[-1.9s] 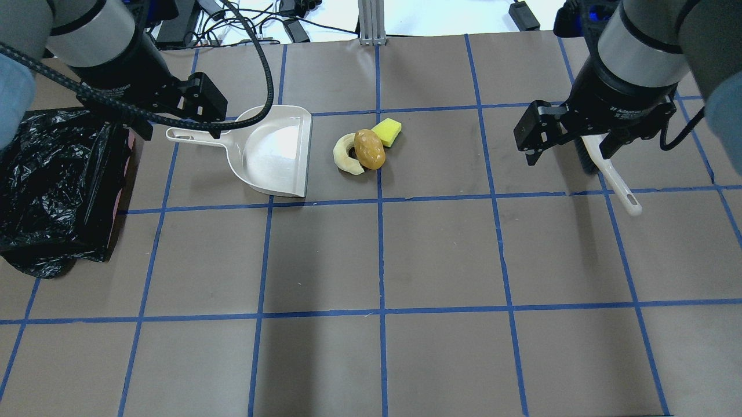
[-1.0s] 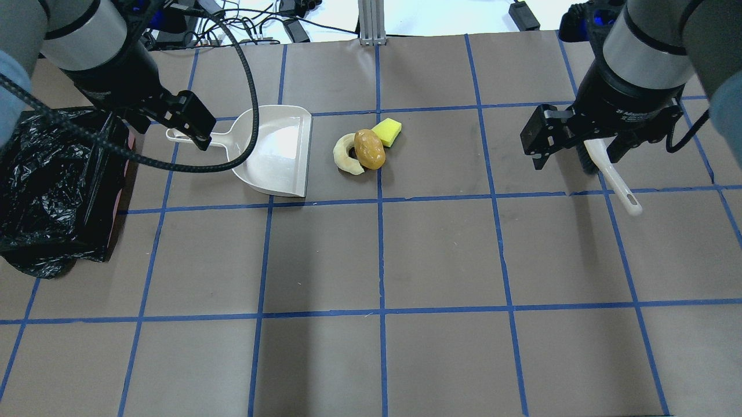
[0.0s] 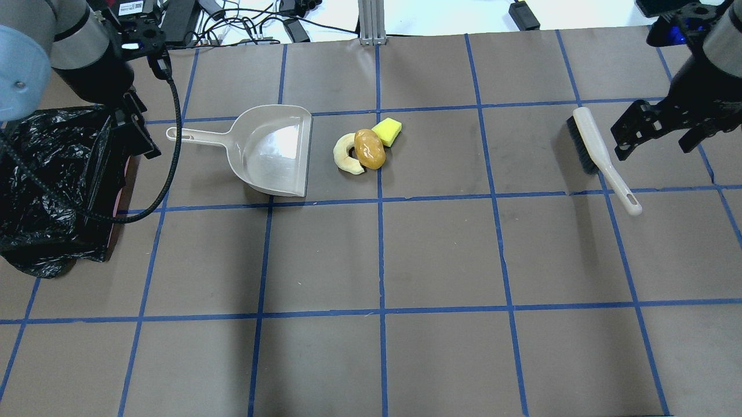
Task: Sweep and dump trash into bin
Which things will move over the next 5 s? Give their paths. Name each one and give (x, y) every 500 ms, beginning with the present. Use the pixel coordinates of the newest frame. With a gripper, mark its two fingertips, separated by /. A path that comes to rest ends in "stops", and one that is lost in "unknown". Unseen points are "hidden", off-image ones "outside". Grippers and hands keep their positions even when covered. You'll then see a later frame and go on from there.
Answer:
white brush with black bristles: (601, 156) (601, 156) (601, 156) (601, 156) (601, 156) (601, 156) (601, 156) (601, 156) (601, 156) (571, 150) (533, 141)
robot's left gripper: (147, 112)/(154, 153) (164, 110)/(159, 149) (172, 114)/(168, 150) (181, 119)/(178, 154) (189, 126)/(185, 159) (192, 129)/(189, 160) (194, 133)/(191, 161) (196, 142)/(195, 155) stops
robot's right gripper: (625, 155)/(681, 147) (628, 163)/(678, 157) (614, 177)/(660, 172) (603, 191)/(645, 187) (600, 196)/(637, 193) (601, 196)/(633, 193) (602, 195)/(631, 193) (605, 194)/(627, 192) (609, 193)/(621, 192) (608, 185)/(619, 184) (564, 171)/(575, 170)

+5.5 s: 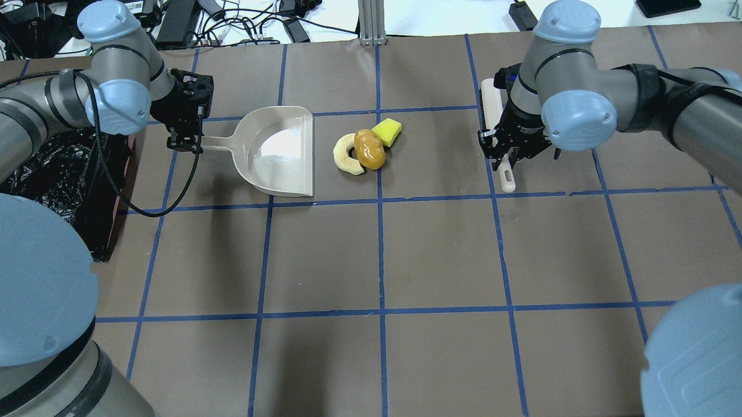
white brush with black bristles: (496, 132) (453, 137) (427, 141) (403, 153) (379, 162) (343, 165) (308, 166) (289, 165) (300, 162) (365, 141) (434, 123)
yellow-green sponge: (386, 132) (386, 132) (386, 132) (379, 132) (360, 136) hidden hidden hidden hidden hidden (292, 132)
brown toy potato: (370, 148) (370, 148) (370, 148) (367, 149) (352, 152) (320, 153) (286, 154) hidden (276, 155) stops
pale curved food piece: (347, 154) (347, 154) (347, 154) (347, 154) (334, 157) (304, 158) (269, 160) (259, 160) stops
robot's right gripper: (498, 168)/(510, 168) (451, 171)/(463, 171) (423, 176)/(434, 176) (402, 186)/(413, 187) (372, 197)/(383, 198) (334, 196)/(346, 198) (299, 196)/(310, 199) (275, 194)/(286, 197) (296, 192)/(307, 195) (336, 182)/(348, 184) (425, 161)/(438, 162)

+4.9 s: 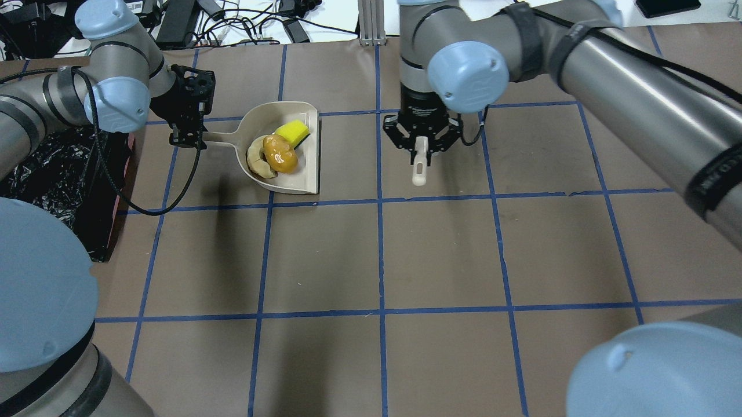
beige dustpan: (268, 146) (263, 139) (244, 128) (193, 112) (126, 113) (58, 127) (29, 138) (16, 145) (5, 153) stops
white brush with black bristles: (422, 123) (520, 124) (584, 122) (590, 128) (589, 133) (588, 136) (588, 138) (589, 139) stops
yellow-green sponge: (292, 133) (288, 126) (269, 114) (221, 96) (157, 97) (94, 113) (64, 125) (48, 132) (33, 137) (22, 141) (22, 147)
brown toy potato: (279, 153) (276, 147) (258, 137) (208, 120) (141, 123) (73, 139) (38, 151) (24, 160) (14, 169) (3, 177) (5, 180)
pale curved food piece: (260, 158) (256, 151) (238, 141) (189, 128) (123, 131) (55, 147) (20, 157) hidden hidden hidden hidden
robot's left gripper: (205, 137)/(203, 149) (203, 133)/(202, 145) (182, 128)/(181, 140) (128, 119)/(127, 131) (58, 115)/(56, 128) outside outside outside outside outside outside
robot's right gripper: (411, 163)/(424, 164) (521, 159)/(535, 160) (592, 158)/(605, 158) (599, 165)/(611, 164) (596, 169)/(608, 168) (594, 171)/(605, 171) (593, 173)/(605, 173) (595, 175)/(607, 175) (597, 176)/(609, 176) (587, 173)/(624, 172) (605, 154)/(653, 152)

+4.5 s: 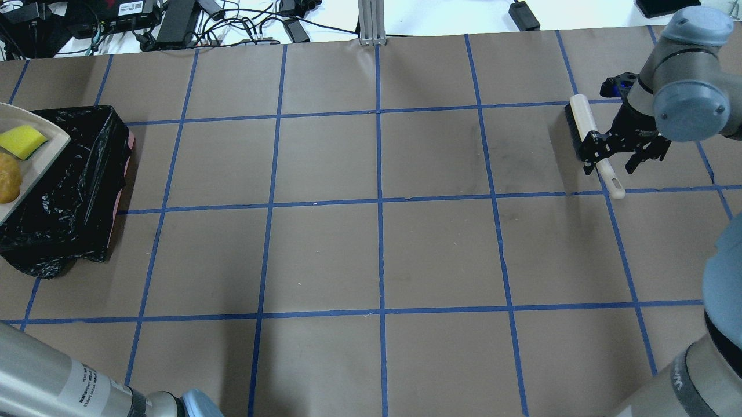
beige dustpan: (0, 156) (0, 153) (0, 148) (0, 144) (12, 139) (55, 132) (122, 124) (182, 117) (226, 126) (246, 135) (256, 145)
yellow-green sponge: (22, 141) (23, 149) (43, 177) (60, 201) (65, 207) stops
brown toy potato: (2, 177) (7, 181) (43, 208) (59, 223) (58, 225) (58, 225) (58, 225) (58, 225) (58, 225) hidden hidden
pale curved food piece: hidden hidden (17, 196) (23, 215) (26, 226) (26, 226) (26, 226) (26, 226) (26, 226) hidden hidden
robot's left gripper: outside outside outside outside outside outside (40, 87)/(31, 101) (113, 99)/(108, 112) (167, 114)/(164, 126) (188, 126)/(185, 137) (194, 131)/(191, 142)
robot's right gripper: (587, 172)/(625, 171) (607, 152)/(656, 150) (605, 119)/(662, 117) (531, 117)/(592, 111) (496, 133)/(557, 125) (497, 140)/(557, 132) (502, 144)/(563, 135) (505, 146)/(567, 137) (506, 148)/(568, 139) stops

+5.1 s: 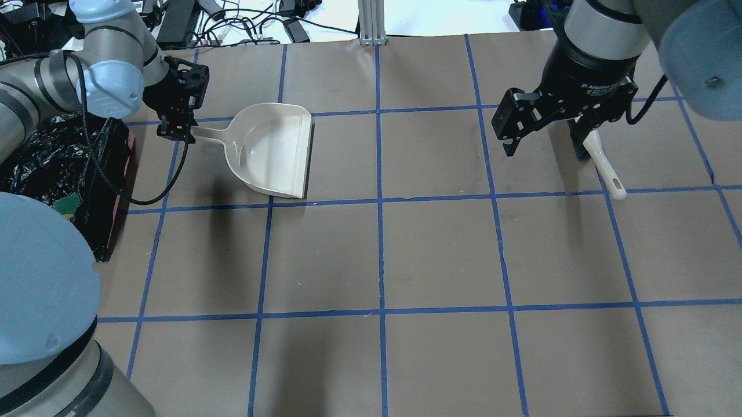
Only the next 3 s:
robot's left gripper: (195, 131)/(192, 143) (197, 130)/(193, 145) (191, 111)/(186, 136) (178, 77)/(176, 105) (188, 65)/(195, 94) (174, 72)/(204, 97) (167, 93)/(220, 99)

